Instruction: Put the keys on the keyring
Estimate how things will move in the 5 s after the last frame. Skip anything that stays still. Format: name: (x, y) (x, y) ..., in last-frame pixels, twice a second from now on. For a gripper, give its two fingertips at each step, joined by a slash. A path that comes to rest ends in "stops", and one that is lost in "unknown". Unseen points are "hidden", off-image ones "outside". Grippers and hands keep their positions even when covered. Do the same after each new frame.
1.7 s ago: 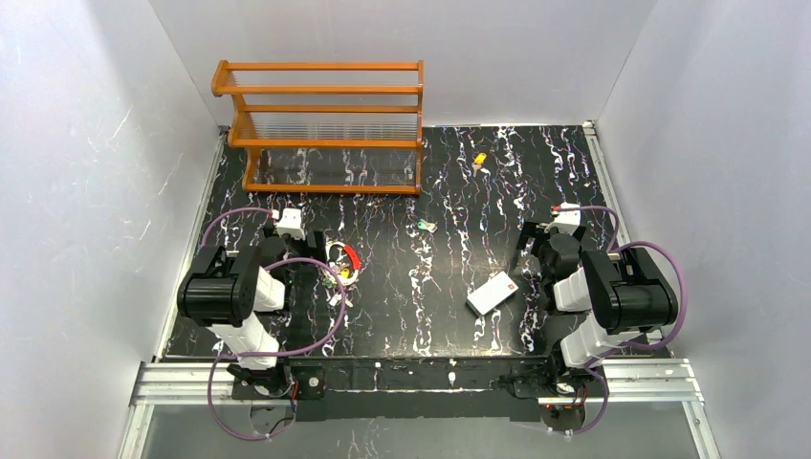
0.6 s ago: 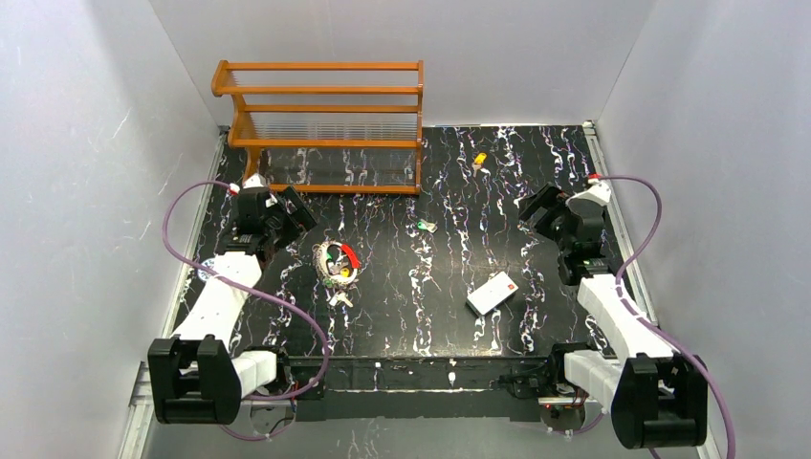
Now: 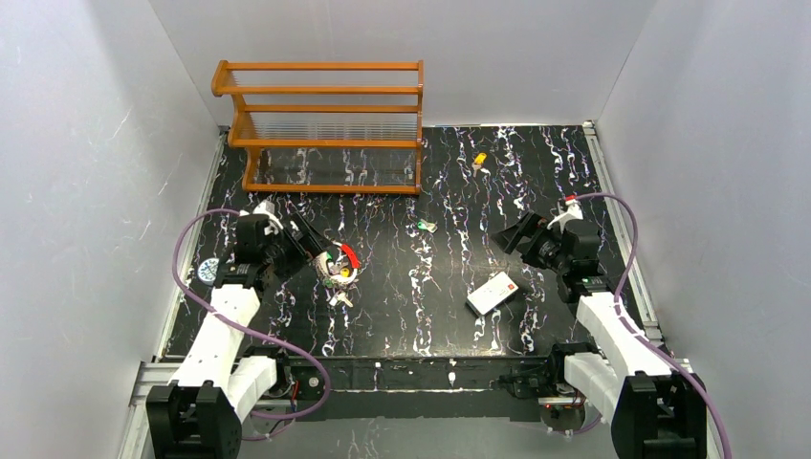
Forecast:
large keyring with red handle and tagged keys: (337, 264) (337, 264) (337, 264) (340, 266) (351, 275) (366, 288) (375, 286) (384, 285) (406, 294) (416, 298) (414, 298)
robot's left gripper: (307, 262)/(330, 242) (311, 280)/(331, 262) (304, 279)/(326, 264) (318, 271)/(343, 263) (344, 287)/(363, 285) (349, 280)/(378, 278) (322, 281)/(347, 267) (319, 288)/(343, 273) (330, 296)/(351, 283) (368, 300)/(386, 292) (379, 295)/(396, 287)
robot's right gripper: (494, 234)/(517, 245) (455, 257)/(478, 261) (430, 268)/(454, 264) (434, 272)/(458, 266) (437, 278)/(462, 272) (422, 274)/(445, 265) (377, 273)/(399, 256) (385, 265)/(390, 260) (427, 288)/(437, 280) (431, 291)/(447, 285) (416, 321)/(429, 315)

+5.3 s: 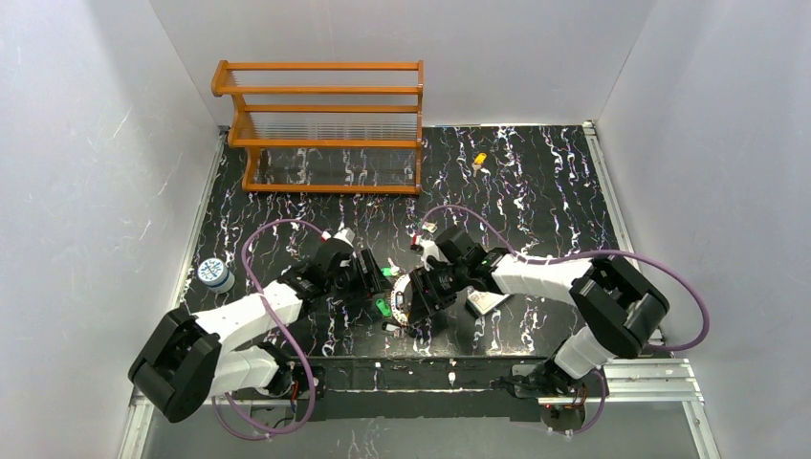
robot's right gripper: (408, 320)/(421, 313) (404, 304)/(416, 297) (417, 280)/(427, 278) (419, 299)/(427, 297) (411, 270)/(420, 268) (416, 272)/(421, 272) (416, 272)/(416, 272) (409, 264)/(412, 263) (406, 262)/(417, 258) (407, 267)/(416, 265) (421, 282)/(431, 281)

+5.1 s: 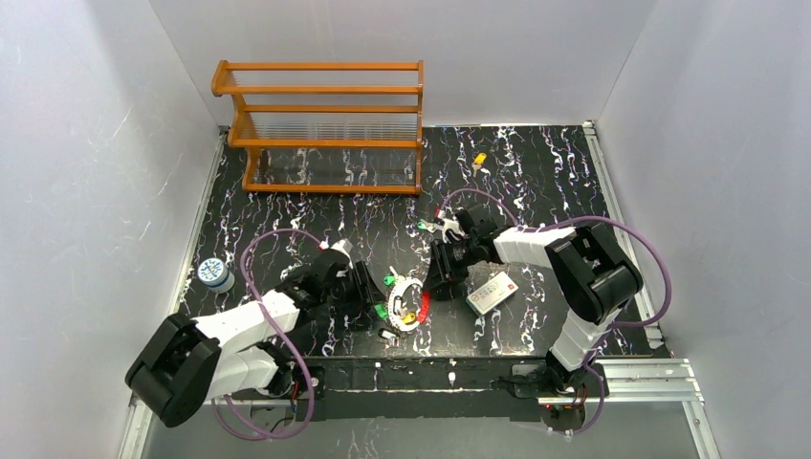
robot's left gripper: (374, 304)/(386, 299) (388, 291)/(392, 290) (368, 270)/(382, 269) (387, 276)/(397, 275) (402, 276)/(411, 275) (401, 272)/(410, 272) (397, 275)/(406, 274) (395, 273)/(404, 273) stops
robot's right gripper: (423, 289)/(430, 289) (418, 312)/(421, 313) (403, 305)/(407, 305) (431, 281)/(437, 283) (428, 275)/(435, 276) (417, 273)/(420, 272) (417, 275)/(422, 275) (413, 278)/(415, 278) (410, 282)/(415, 280) (406, 270)/(414, 268) (396, 274)/(406, 272)

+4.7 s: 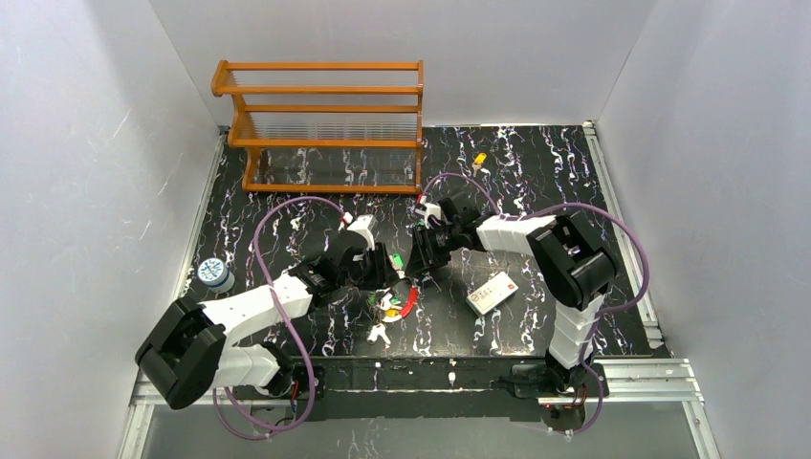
large keyring with red handle and tagged keys: (395, 298) (392, 298) (389, 297) (385, 297) (385, 297) (385, 297) (385, 297) (385, 296) (383, 294) (380, 292) (386, 297)
robot's left gripper: (390, 276)/(399, 276) (391, 276)/(400, 275) (388, 281)/(397, 280) (386, 283)/(395, 282) (388, 282)/(395, 282) (388, 282)/(395, 281) (386, 284)/(392, 284) (383, 285)/(390, 284) (380, 286)/(387, 285) (372, 284)/(379, 284) (370, 269)/(378, 270)
robot's right gripper: (405, 273)/(414, 272) (398, 274)/(402, 273) (397, 277)/(409, 274) (407, 283)/(408, 283) (405, 280)/(405, 280) (403, 285)/(409, 283) (404, 287)/(416, 279) (396, 289)/(406, 280) (402, 280)/(402, 280) (402, 281)/(402, 281) (390, 268)/(390, 268)

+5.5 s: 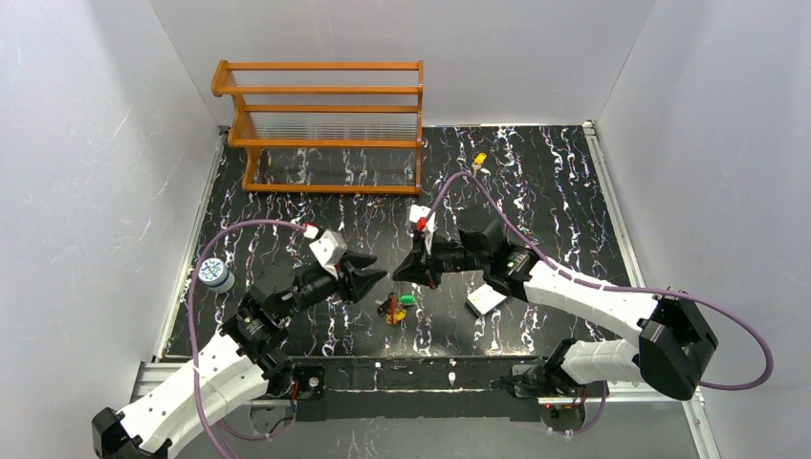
large keyring with red handle and tagged keys: (395, 304) (395, 308) (395, 312) (395, 312) (393, 311) (387, 309) (374, 305) stops
robot's left gripper: (379, 260)/(386, 269) (383, 274)/(388, 286) (391, 283)/(393, 288) (394, 284)/(394, 285) (391, 283)/(391, 283) (384, 281)/(384, 281) (366, 275)/(366, 275) (358, 275)/(358, 275) (362, 279)/(362, 279) stops
robot's right gripper: (393, 276)/(393, 276) (394, 280)/(394, 280) (393, 281)/(393, 281) (392, 282)/(392, 282) (397, 290)/(399, 251) (399, 289)/(403, 251) (395, 248)/(418, 224) (425, 230)/(451, 232) (427, 219)/(445, 221) (432, 222)/(440, 222) (437, 224)/(438, 224)

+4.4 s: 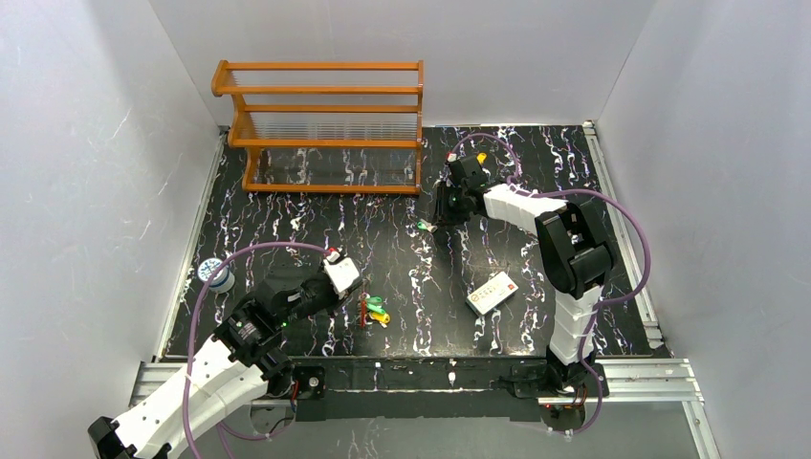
key with green tag: (427, 226) (427, 226) (427, 226) (449, 202) (451, 210) (439, 238) (409, 275) (384, 295) stops
robot's right gripper: (433, 222)/(440, 222) (436, 224)/(438, 224) (439, 218)/(439, 218) (444, 195)/(444, 195) (467, 201)/(467, 201) (449, 231)/(449, 231) (410, 280)/(410, 280) (390, 290)/(390, 290) (384, 295)/(384, 295) (382, 288)/(382, 288) (387, 287)/(387, 287)

